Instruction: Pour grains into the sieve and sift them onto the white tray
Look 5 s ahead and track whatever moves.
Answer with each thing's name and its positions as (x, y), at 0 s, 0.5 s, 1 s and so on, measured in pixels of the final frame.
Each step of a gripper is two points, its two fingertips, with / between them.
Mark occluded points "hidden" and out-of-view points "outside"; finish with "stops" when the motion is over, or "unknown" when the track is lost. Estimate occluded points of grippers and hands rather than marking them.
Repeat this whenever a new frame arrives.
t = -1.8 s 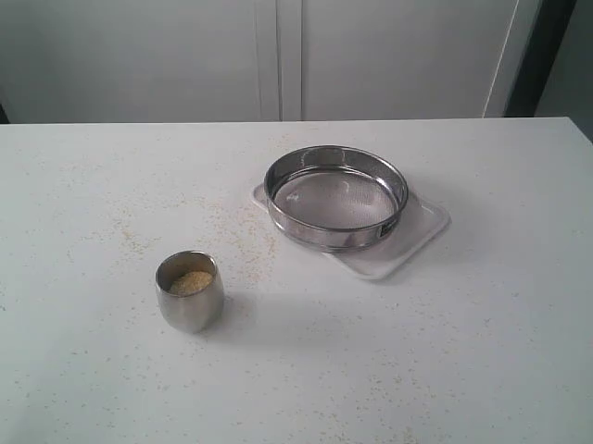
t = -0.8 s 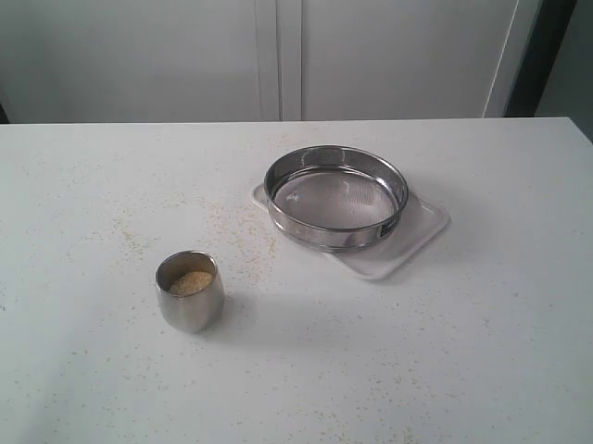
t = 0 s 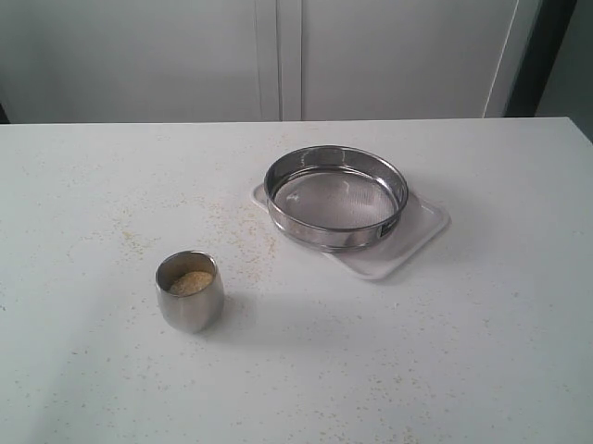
robot's left gripper: outside outside outside outside outside (9, 308)/(13, 309) (55, 320)/(58, 321) (97, 325)/(100, 327) (92, 298)/(138, 329) (135, 285)/(177, 321) (139, 273)/(188, 315)

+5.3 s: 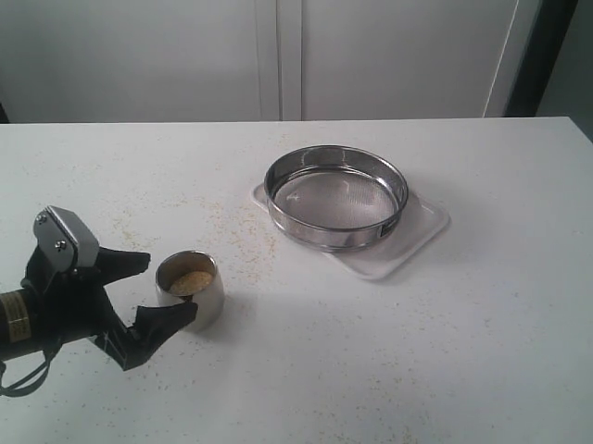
small steel cup: (190, 291) (189, 290) (186, 283) (181, 277) (181, 277) (177, 205) (175, 154) (193, 106) (217, 95) (240, 99) (259, 109)
yellow grains: (190, 286) (189, 284) (185, 278) (181, 273) (181, 273) (177, 204) (175, 153) (193, 106) (217, 95) (243, 99) (266, 112)
robot's left gripper: (150, 264)/(199, 305) (172, 268)/(218, 304) (180, 268)/(225, 300) (186, 266)/(222, 292) (186, 266)/(222, 291) (182, 202)/(223, 218) (177, 148)/(221, 164) (186, 101)/(236, 121) (209, 85)/(259, 109) (225, 87)/(271, 117) (242, 70)/(282, 115)

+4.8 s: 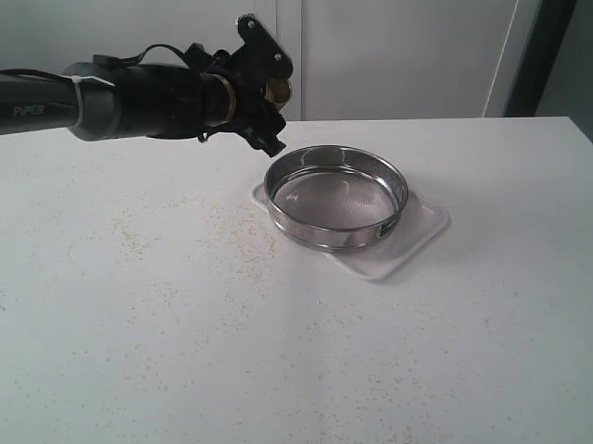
small steel cup: (256, 101) (264, 120) (269, 138) (283, 138) (290, 139) (298, 140) (301, 134) (296, 118) (285, 124) (282, 126) (298, 136)
yellow grains: (262, 102) (272, 127) (281, 154) hidden hidden hidden (329, 209) stops
robot's left gripper: (245, 77)/(288, 117) (253, 87)/(280, 140) (261, 103)/(279, 157) (277, 100)/(290, 156) (291, 109)/(292, 165) (303, 111)/(295, 167) (318, 79)/(305, 137) (305, 66)/(289, 124) (295, 89)/(270, 140) (286, 86)/(260, 137) (318, 98)/(289, 147)

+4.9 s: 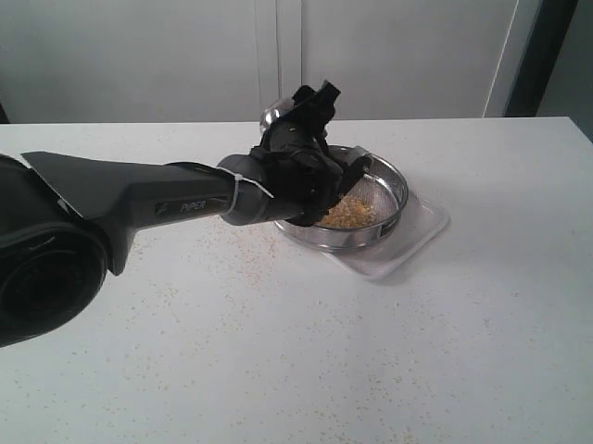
small steel cup: (295, 135) (309, 139) (305, 139) (305, 139) (305, 140) (295, 136) (300, 137) (302, 140) (291, 132) (306, 138) (297, 139)
robot's left gripper: (309, 97)/(281, 147) (327, 102)/(296, 150) (321, 102)/(291, 150) (332, 106)/(297, 152) (322, 103)/(288, 149) (313, 99)/(279, 146) (320, 101)/(288, 149) (318, 100)/(291, 150) (302, 94)/(278, 146) (316, 98)/(291, 151) (317, 95)/(295, 149)

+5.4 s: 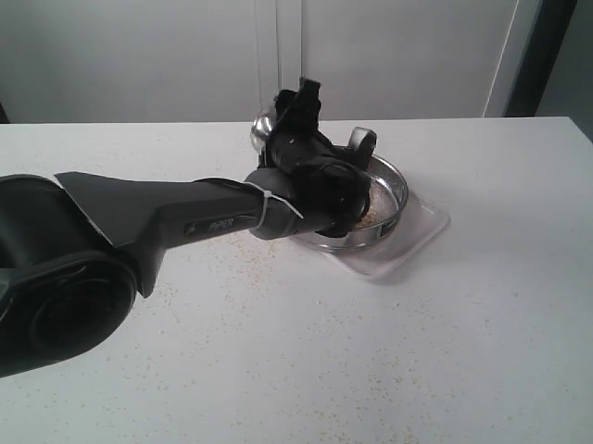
small steel cup: (290, 140) hidden (275, 130) (267, 123) (250, 128) (221, 140) (151, 160) (143, 174) (154, 208) (173, 243) (189, 265)
robot's left gripper: (285, 102)/(278, 159) (269, 102)/(294, 157) (257, 113)/(298, 155) (248, 110)/(295, 146) (223, 121)/(274, 149) (203, 132)/(257, 155) (126, 158)/(184, 170) (128, 170)/(185, 175) (152, 206)/(204, 214) (176, 235)/(220, 257) (190, 261)/(229, 291)

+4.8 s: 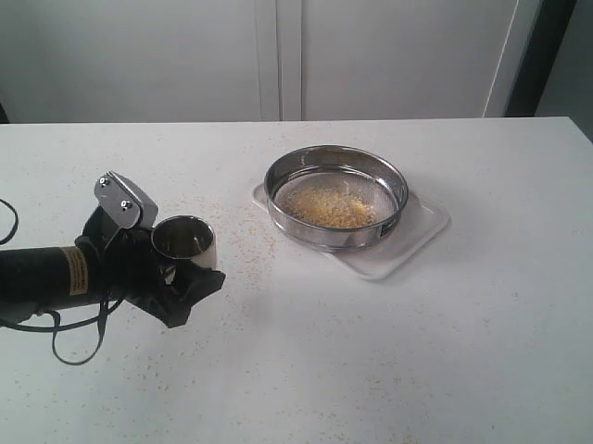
small steel cup: (184, 254) (195, 281) (196, 284) (176, 276) stops
robot's left gripper: (187, 245)/(228, 275) (202, 275)/(237, 307) (200, 275)/(236, 306) (180, 267)/(217, 294) (179, 267)/(217, 294) (174, 269)/(219, 303) (177, 263)/(222, 298) (169, 211)/(219, 250) (165, 197)/(187, 213) (128, 193)/(131, 194) (51, 203)/(55, 203)

